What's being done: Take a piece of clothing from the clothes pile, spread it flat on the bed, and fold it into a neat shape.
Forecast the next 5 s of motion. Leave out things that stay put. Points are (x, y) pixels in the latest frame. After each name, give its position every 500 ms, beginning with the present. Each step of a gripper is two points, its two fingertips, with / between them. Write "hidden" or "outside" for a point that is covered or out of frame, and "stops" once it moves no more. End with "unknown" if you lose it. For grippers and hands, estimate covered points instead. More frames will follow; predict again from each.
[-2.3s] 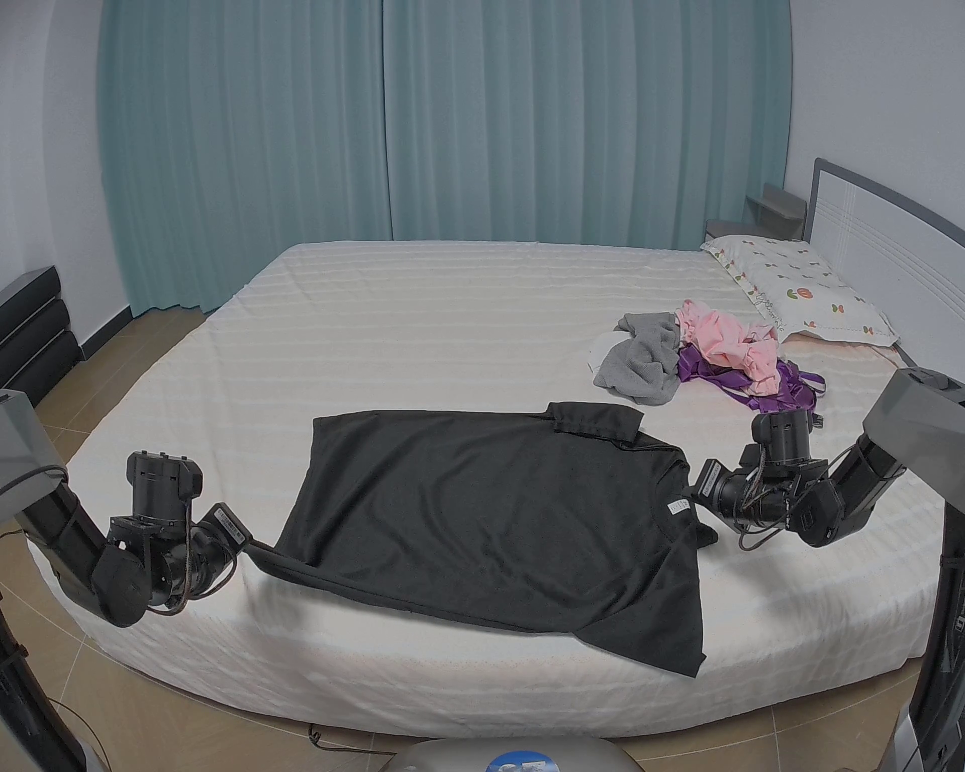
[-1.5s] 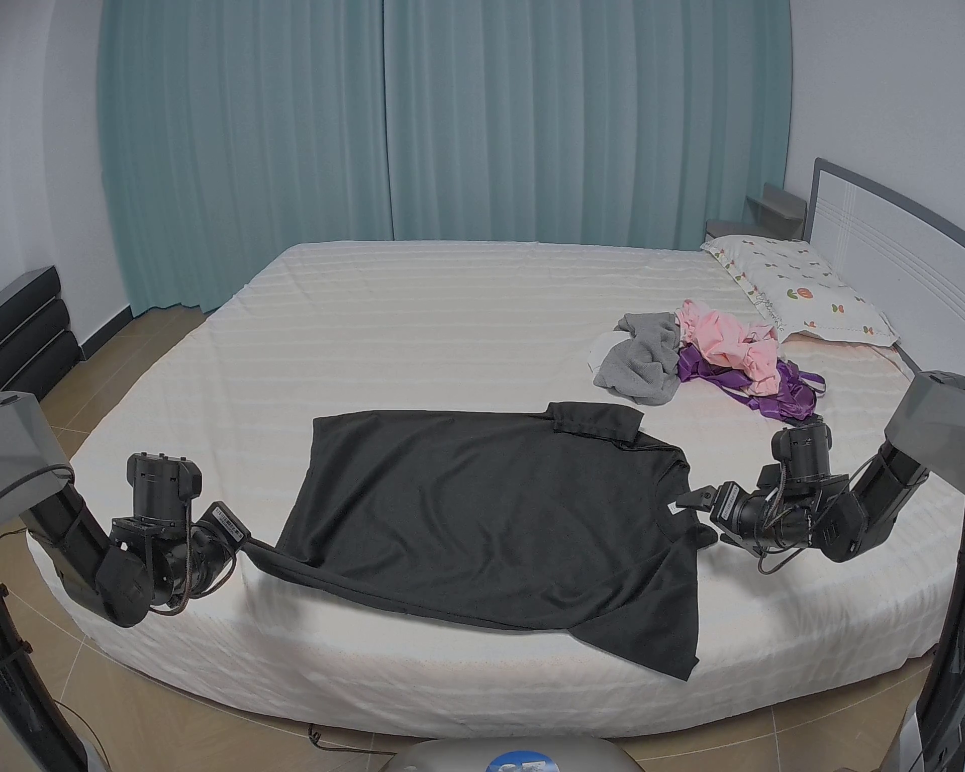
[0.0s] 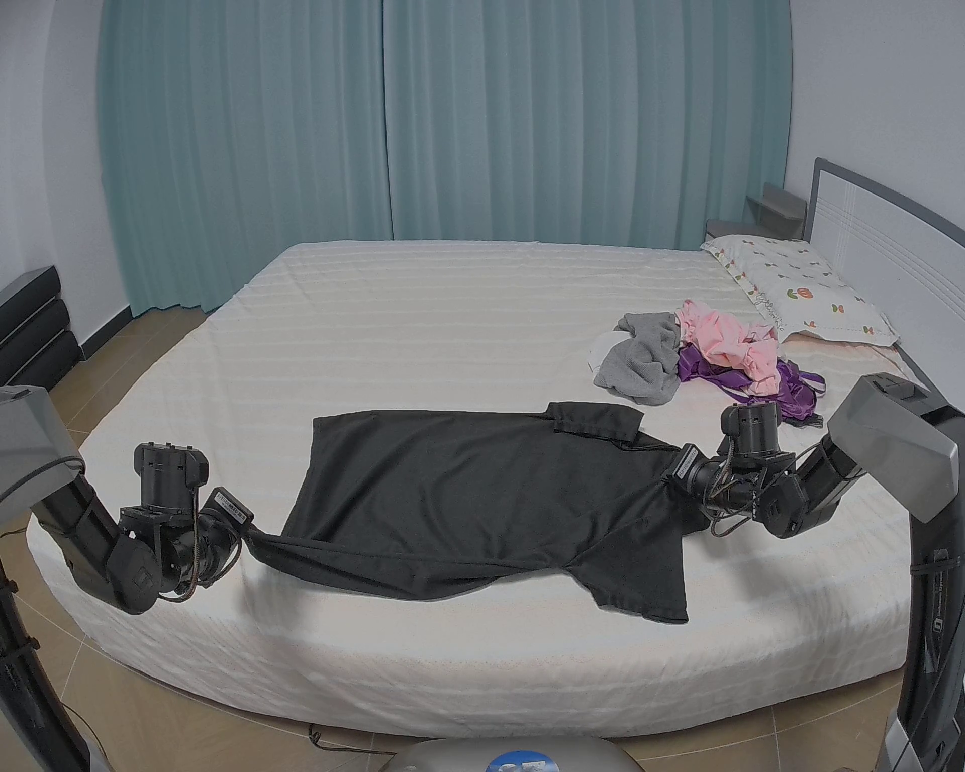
black T-shirt: (492, 504) (492, 504) (493, 505) (493, 505) (493, 505) (495, 511) (498, 526) (499, 534) stops
robot's left gripper: (237, 526)/(239, 523) (240, 532)/(242, 528) (239, 534)/(241, 530) (239, 533)/(241, 530) (239, 533)/(241, 530) (239, 537)/(242, 534) (245, 562)/(248, 559) (258, 590)/(261, 588) (258, 591)/(262, 589) stops
robot's right gripper: (666, 477)/(669, 480) (661, 458)/(700, 498) (673, 538)/(717, 567) (649, 580)/(696, 611) (637, 588)/(683, 622) (673, 606)/(676, 608) (715, 629)/(718, 631) (704, 662)/(722, 670) (668, 577)/(716, 602) (672, 553)/(717, 574) (711, 582)/(714, 583)

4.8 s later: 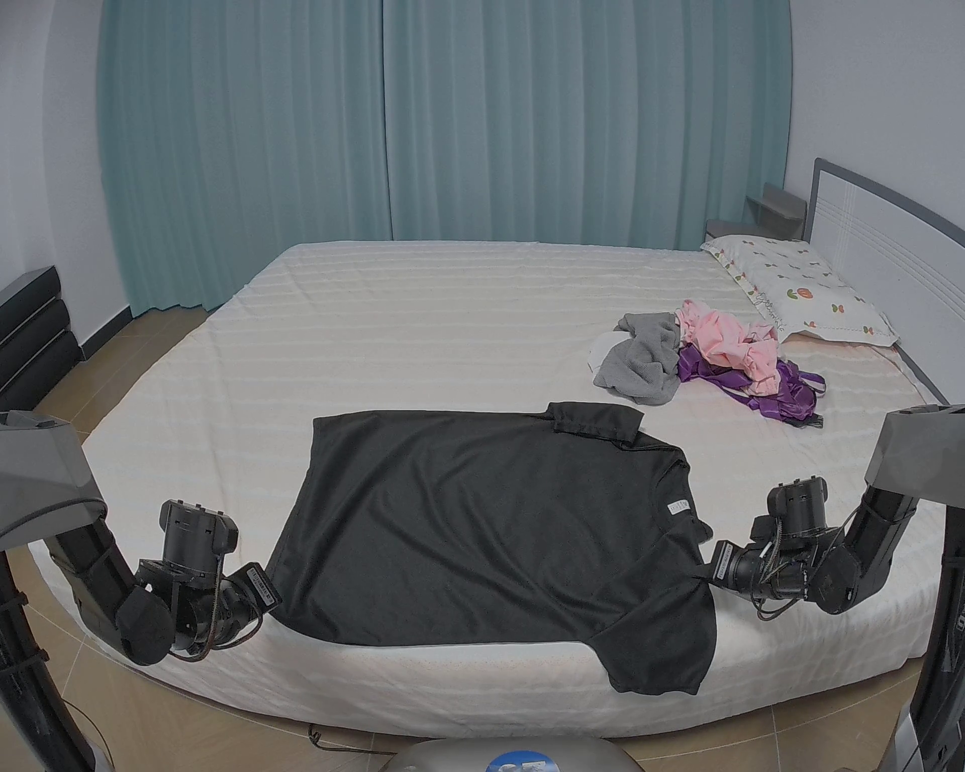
black T-shirt: (499, 535) (504, 537) (504, 537) (504, 537) (510, 537) (519, 537) (522, 559) (525, 574) (525, 576) (525, 591) (525, 596)
robot's left gripper: (260, 597)/(263, 595) (261, 602)/(264, 600) (261, 604)/(264, 602) (235, 615)/(290, 581) (229, 589)/(283, 550) (230, 589)/(283, 549) (243, 594)/(296, 552) (251, 585)/(300, 537) (252, 587)/(301, 540) (253, 586)/(301, 539) (267, 549)/(314, 499)
robot's right gripper: (698, 572)/(701, 574) (728, 609)/(730, 610) (735, 619)/(738, 620) (715, 594)/(758, 621) (725, 572)/(763, 607) stops

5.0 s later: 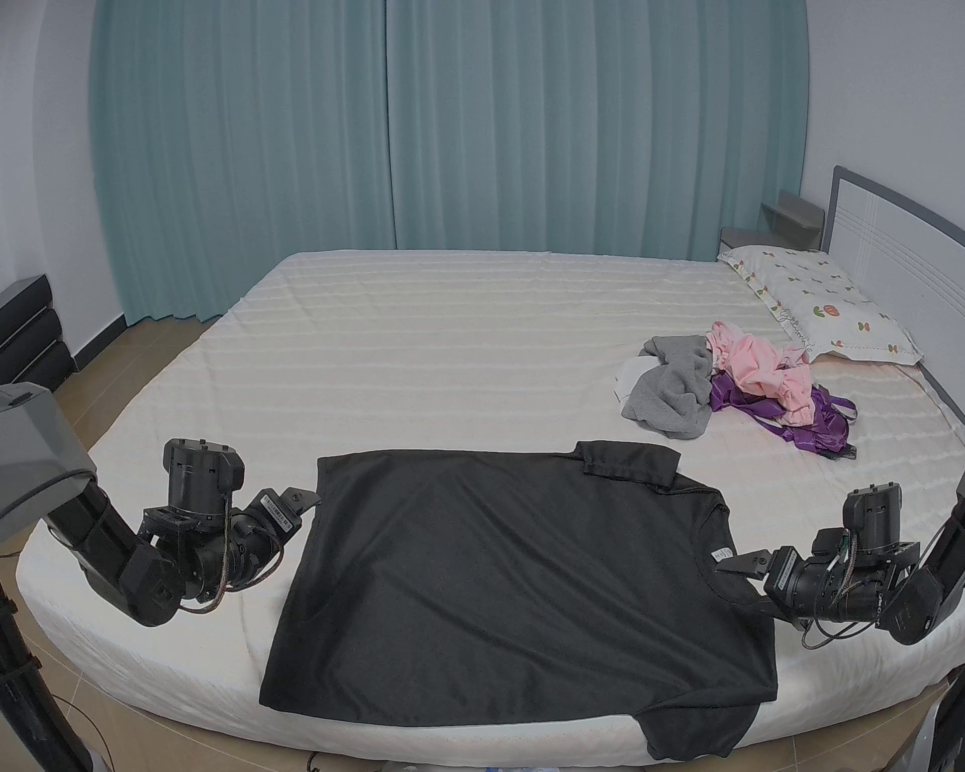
robot's left gripper: (267, 549)/(314, 499) (296, 471)/(339, 422) (306, 462)/(351, 426) (318, 471)/(349, 446) (316, 445)/(318, 443) (314, 440)/(317, 438) stops
robot's right gripper: (721, 567)/(757, 605) (719, 570)/(755, 608) (717, 573)/(753, 610) (713, 575)/(750, 612) (703, 530)/(739, 569) (657, 454)/(696, 492) (591, 466)/(636, 500) (613, 402)/(652, 436) (649, 395)/(687, 425) (652, 420)/(692, 444) (672, 423)/(674, 425)

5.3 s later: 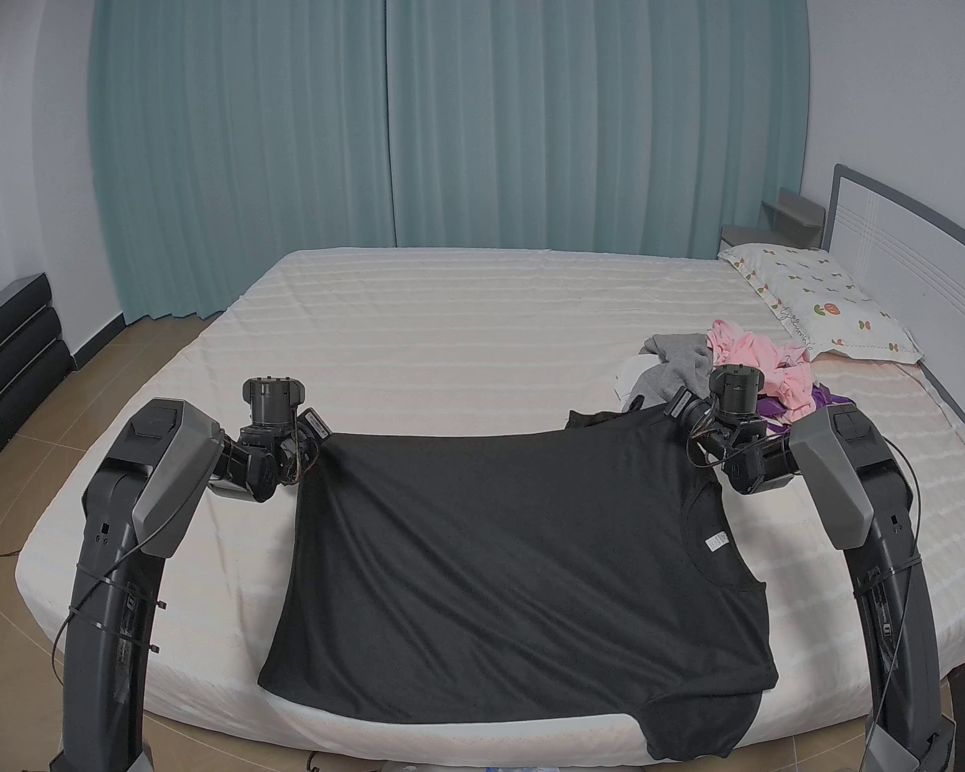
black T-shirt: (517, 577) (514, 563) (514, 564) (515, 569) (516, 570) (516, 570) (516, 570) (516, 560) (513, 552) (498, 553) (478, 551)
robot's left gripper: (304, 433)/(306, 431) (292, 419)/(294, 417) (302, 413)/(304, 411) (306, 426)/(314, 419) (281, 448)/(322, 413) (261, 476)/(305, 437) (241, 569)/(289, 525) (238, 600)/(284, 553) (241, 596)/(284, 545) (248, 600)/(293, 550) (248, 603)/(293, 553)
robot's right gripper: (679, 403)/(680, 404) (686, 381)/(688, 382) (680, 402)/(682, 404) (674, 410)/(681, 416) (669, 394)/(706, 425) (680, 438)/(719, 472) (691, 541)/(733, 576) (692, 585)/(732, 619) stops

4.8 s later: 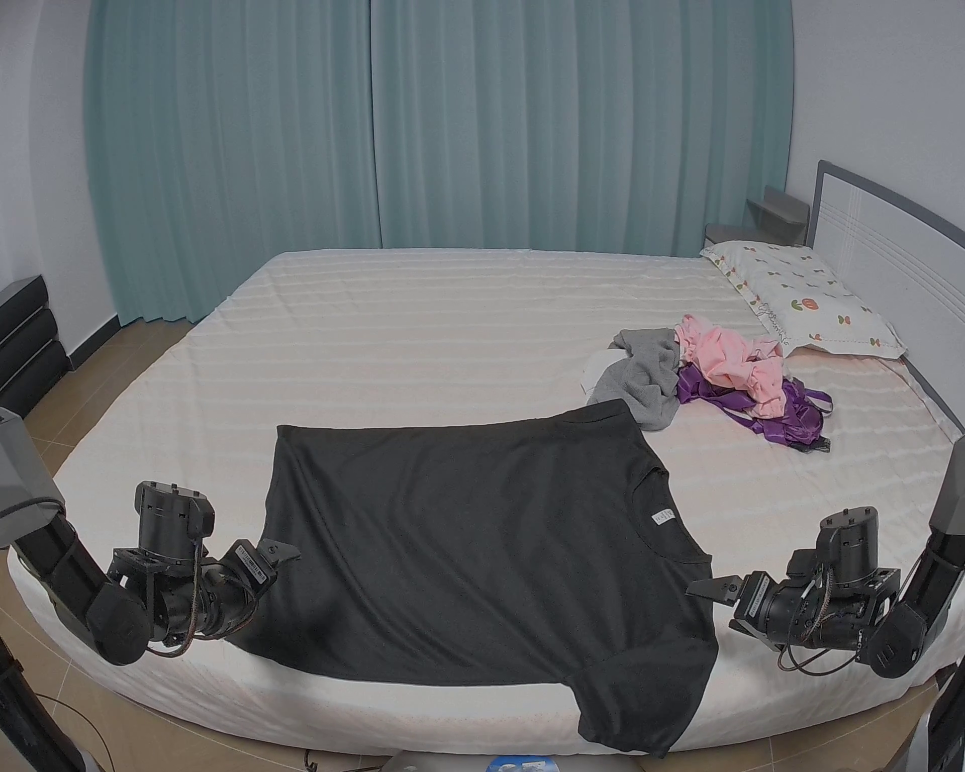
black T-shirt: (478, 556) (479, 537) (481, 521) stops
robot's left gripper: (249, 603)/(294, 552) (244, 605)/(289, 555) (226, 616)/(268, 567) (229, 604)/(267, 555) (244, 593)/(246, 590) (236, 601)/(239, 598) (232, 608)/(234, 606) stops
robot's right gripper: (692, 589)/(732, 623) (692, 589)/(732, 624) (689, 591)/(729, 626) (689, 591)/(728, 626) (689, 592)/(728, 627) (689, 592)/(729, 627) (689, 592)/(728, 627) (679, 600)/(721, 633) (662, 591)/(704, 624) (667, 591)/(698, 615) (702, 615)/(705, 616)

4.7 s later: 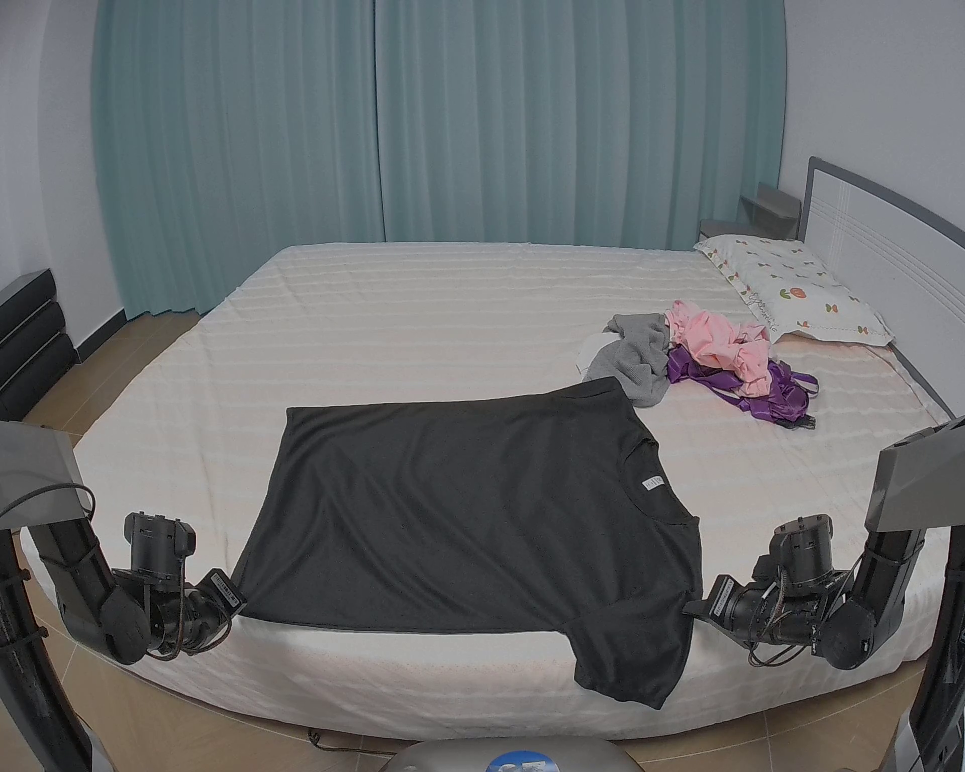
robot's left gripper: (233, 608)/(235, 605) (232, 608)/(235, 606) (229, 610)/(232, 608) (231, 617)/(244, 604) (236, 627)/(276, 584) (241, 615)/(277, 569) (237, 616)/(273, 570) (238, 611)/(266, 576) (240, 594)/(242, 591) (233, 594)/(235, 591) (228, 599)/(230, 596)
robot's right gripper: (687, 608)/(691, 610) (706, 617)/(708, 618) (718, 627)/(721, 628) (716, 624)/(718, 626) (714, 623)/(716, 625) (713, 618)/(716, 620) (713, 619)/(715, 620) (713, 619)/(715, 620) (714, 616)/(716, 617) (712, 621)/(714, 623) (722, 637)/(724, 638)

